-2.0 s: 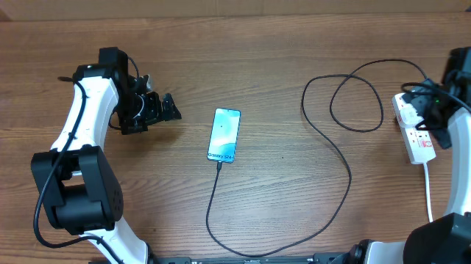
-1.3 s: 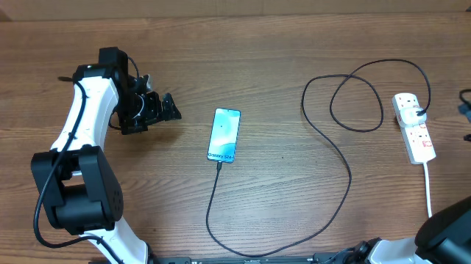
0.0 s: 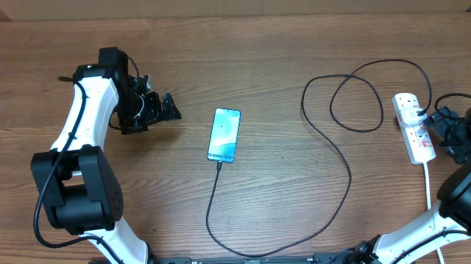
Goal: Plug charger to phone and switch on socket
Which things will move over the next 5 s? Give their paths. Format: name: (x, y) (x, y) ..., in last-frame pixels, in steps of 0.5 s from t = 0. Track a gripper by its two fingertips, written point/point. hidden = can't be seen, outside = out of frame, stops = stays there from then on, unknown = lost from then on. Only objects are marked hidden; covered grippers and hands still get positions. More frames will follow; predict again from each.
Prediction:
robot's right gripper: (428, 126)/(451, 152) (425, 126)/(448, 153) (424, 127)/(447, 154) (419, 129)/(441, 156) (421, 132)/(446, 159) (425, 115)/(447, 145) stops

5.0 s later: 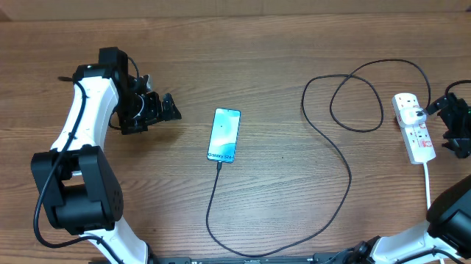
robot's left gripper: (148, 129)/(177, 117) (146, 118)/(178, 109) (136, 108)/(171, 100) (133, 110)/(171, 104) (146, 98)/(183, 97) (162, 117)/(195, 118) (165, 130)/(197, 134) (165, 141)/(197, 146) (166, 153)/(197, 159) (164, 161)/(196, 168) (161, 168)/(193, 173)

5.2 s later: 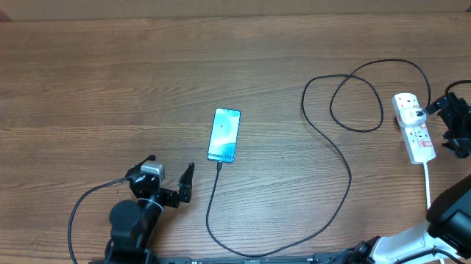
robot's right gripper: (425, 112)/(447, 142) (425, 112)/(447, 142) (425, 112)/(447, 142) (425, 112)/(447, 142) (425, 112)/(447, 142) (442, 100)/(466, 132) (429, 91)/(456, 119) (368, 101)/(402, 117) (328, 129)/(360, 140) (319, 140)/(349, 149) (320, 158)/(350, 165)

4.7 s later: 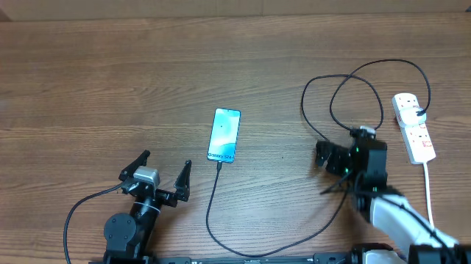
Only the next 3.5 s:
robot's right gripper: (320, 144)/(349, 152) (320, 164)/(350, 170) (321, 166)/(351, 171) (328, 151)/(360, 153) (335, 148)/(369, 146) stops

